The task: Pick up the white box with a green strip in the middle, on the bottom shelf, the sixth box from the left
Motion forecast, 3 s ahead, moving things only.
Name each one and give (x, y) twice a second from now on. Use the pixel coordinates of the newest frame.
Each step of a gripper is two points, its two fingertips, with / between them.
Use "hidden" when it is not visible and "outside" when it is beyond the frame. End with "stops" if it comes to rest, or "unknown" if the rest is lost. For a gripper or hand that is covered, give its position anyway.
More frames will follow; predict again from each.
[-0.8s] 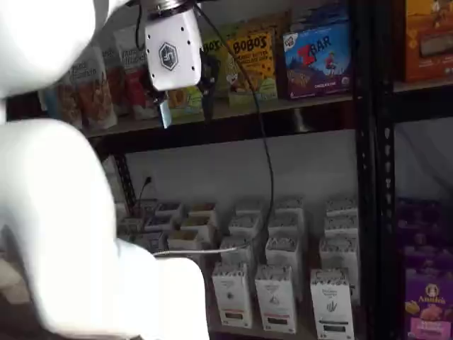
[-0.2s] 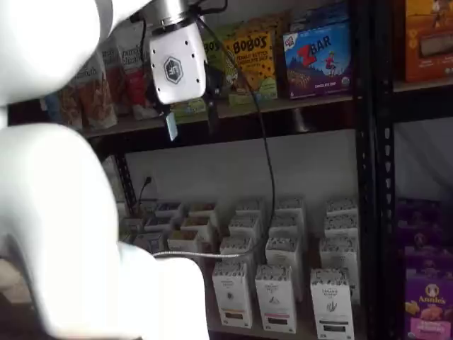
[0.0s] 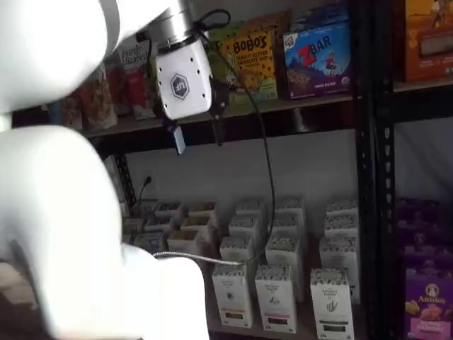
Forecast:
gripper: (182, 148)/(219, 140) (206, 190)/(240, 184) (228, 236)/(261, 232) (243, 265)/(275, 263) (251, 279)/(282, 277) (251, 286)/(281, 285) (263, 286)/(291, 285)

